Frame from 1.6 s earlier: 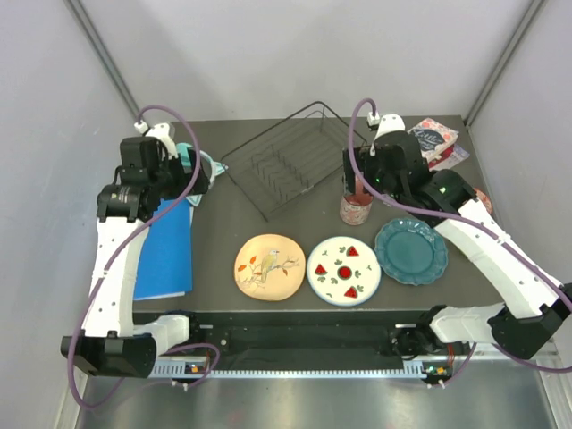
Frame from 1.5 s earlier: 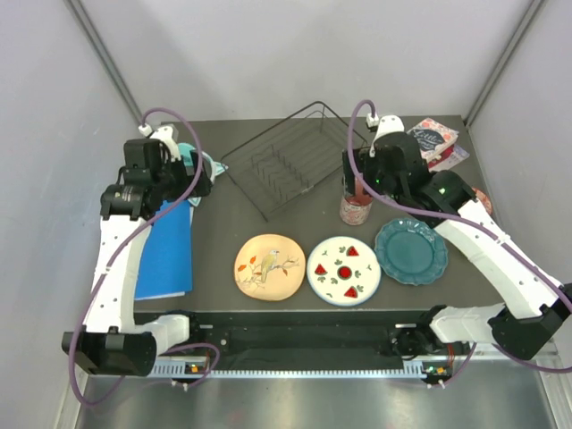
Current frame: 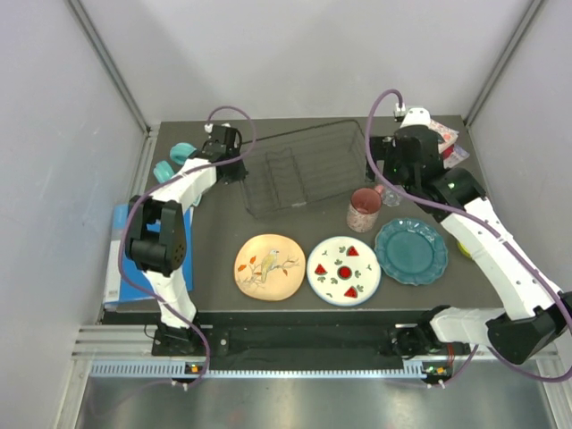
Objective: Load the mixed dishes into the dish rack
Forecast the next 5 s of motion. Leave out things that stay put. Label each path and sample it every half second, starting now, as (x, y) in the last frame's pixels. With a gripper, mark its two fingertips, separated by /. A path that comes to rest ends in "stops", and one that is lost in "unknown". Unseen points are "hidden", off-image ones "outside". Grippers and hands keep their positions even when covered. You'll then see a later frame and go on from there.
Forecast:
blue and red patterned bowl: hidden hidden hidden hidden (472, 202) (472, 202) (472, 202) (457, 189) (426, 163) (329, 155) (256, 158)
pink patterned mug: (365, 209) (372, 211) (378, 212) stops
robot's left gripper: (242, 178)/(243, 178) (230, 164)/(246, 163) (219, 154)/(244, 154) (185, 138)/(213, 132) (171, 173)/(198, 164) (173, 174)/(199, 165) (172, 180)/(198, 170) (170, 182)/(195, 172) (169, 184)/(195, 174) (171, 186)/(197, 176) (174, 191)/(199, 181)
robot's right gripper: (370, 165)/(407, 164) (377, 178)/(413, 178) (421, 190)/(456, 201) (438, 210)/(469, 219) (447, 198)/(475, 207) (439, 202)/(466, 211) (439, 204)/(460, 211) (454, 206)/(455, 206) (424, 173)/(424, 173) (281, 118)/(281, 118) (250, 159)/(250, 159)

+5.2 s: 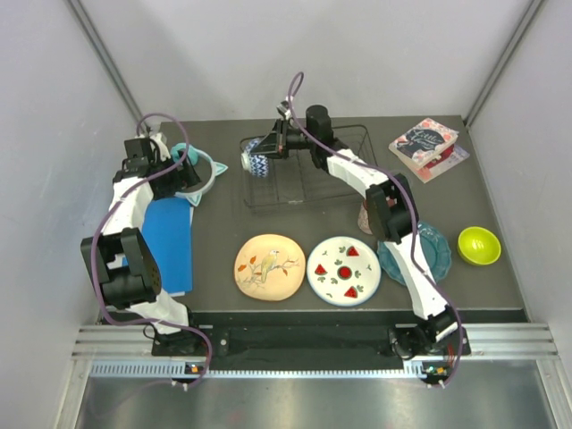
lime green bowl: (478, 246) (478, 246) (478, 246) (478, 246) (478, 246) (478, 246) (478, 246) (478, 246) (475, 249) (473, 246) (410, 186)
robot's right gripper: (249, 154)/(249, 154) (256, 158)/(256, 158) (255, 158)/(264, 164) (297, 146)/(323, 148) (418, 206)/(451, 222) (454, 234)/(480, 256) (452, 230)/(475, 250) (453, 234)/(472, 250) (458, 250)/(463, 255) (463, 234)/(463, 235) (395, 175)/(395, 175)

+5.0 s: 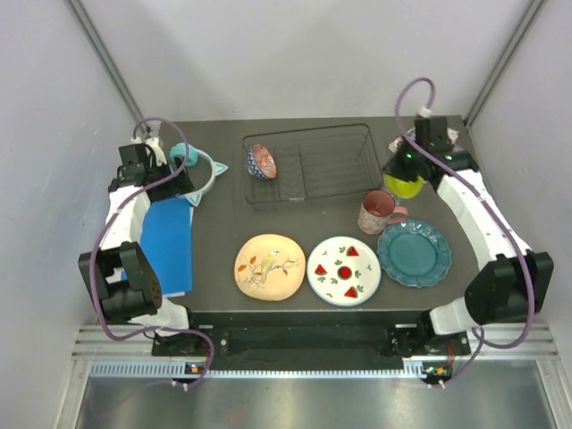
lime green bowl: (404, 181) (292, 152) (259, 168) (249, 178) (257, 182) (264, 187) stops
robot's left gripper: (165, 195)/(192, 187) (166, 199)/(193, 191) (167, 201)/(194, 192) (168, 204)/(194, 196) (167, 204)/(194, 195) (167, 203)/(194, 195) (168, 203)/(195, 195) (168, 203)/(195, 194) (168, 202)/(195, 194) (187, 188)/(214, 183) (224, 163)/(251, 163)
robot's right gripper: (384, 171)/(385, 171) (279, 152)/(279, 152) (238, 175)/(239, 176) (247, 174)/(247, 174) (263, 178)/(263, 179) (261, 186)/(266, 190) (260, 188)/(277, 194) (253, 187)/(271, 191) (247, 190)/(264, 194) (317, 158)/(341, 164) (380, 163)/(399, 166)

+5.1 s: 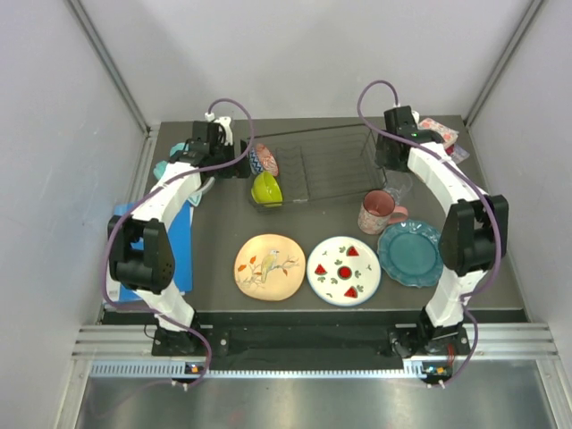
black wire dish rack: (314, 166) (314, 166) (304, 169) stops
lime green bowl: (266, 189) (266, 189) (258, 189) (254, 191) stops
clear drinking glass: (395, 187) (395, 187) (386, 188) (382, 189) (382, 189) (386, 190) hidden hidden hidden hidden (397, 191)
robot's left gripper: (223, 172)/(251, 172) (223, 173)/(250, 173) (220, 176)/(247, 177) (212, 183)/(240, 184) (208, 180)/(237, 181) (190, 174)/(220, 174) (191, 185)/(222, 188) (202, 214)/(227, 229) (217, 238)/(236, 256) (216, 241)/(231, 263) (216, 230)/(230, 255)
robot's right gripper: (381, 167)/(401, 170) (376, 174)/(391, 175) (357, 186)/(371, 185) (355, 183)/(383, 182) (384, 180)/(411, 183) (394, 193)/(410, 196) (409, 189)/(428, 193) (396, 182)/(430, 190) (307, 246)/(331, 234) (282, 237)/(301, 224) (279, 253)/(295, 240)

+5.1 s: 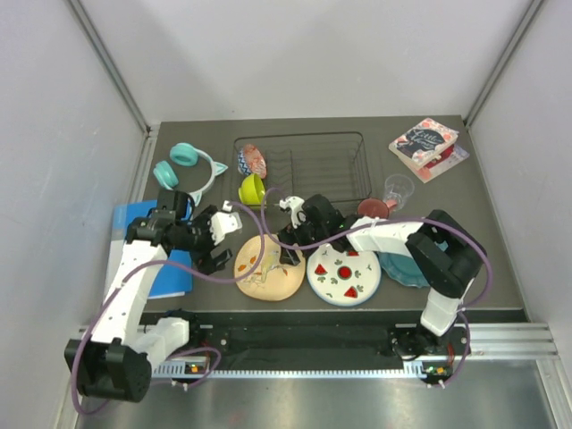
peach plate with bird design: (270, 267) (270, 267) (270, 267) (271, 267) (272, 266) (270, 265) (265, 264) (262, 267) (266, 262) (274, 215) (282, 156)
robot's left gripper: (216, 238)/(226, 267) (221, 269)/(221, 301) (233, 266)/(232, 295) (233, 262)/(238, 289) (233, 261)/(240, 287) (231, 258)/(239, 284) (232, 258)/(241, 285) (219, 224)/(236, 246) (174, 201)/(198, 212) (176, 206)/(200, 211) (196, 204)/(216, 202)
robot's right gripper: (281, 261)/(296, 247) (280, 262)/(294, 250) (281, 262)/(295, 250) (284, 261)/(295, 250) (290, 259)/(299, 251) (285, 251)/(290, 247) (277, 246)/(279, 244) (279, 251)/(280, 249) (280, 243)/(281, 242) (279, 191)/(279, 189) (284, 123)/(285, 122)

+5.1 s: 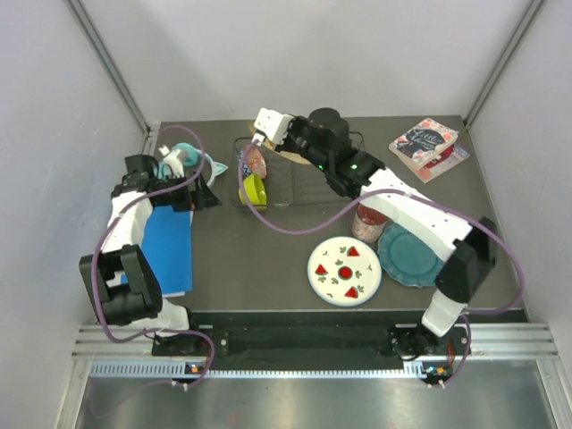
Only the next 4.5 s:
peach plate with bird design: (284, 143) hidden hidden hidden (291, 148) (292, 145) (294, 141) (294, 142) (289, 149) (282, 156)
robot's left gripper: (203, 205)/(222, 203) (216, 202)/(234, 199) (216, 200)/(234, 198) (215, 202)/(233, 200) (215, 204)/(233, 202) stops
robot's right gripper: (282, 120)/(282, 119) (282, 123)/(282, 122) (282, 124)/(282, 123) (286, 140)/(286, 139) (287, 141)/(287, 141) (288, 138)/(288, 137) (295, 130)/(295, 129) (293, 132)/(293, 131) (285, 144)/(285, 143) (276, 151)/(276, 151)

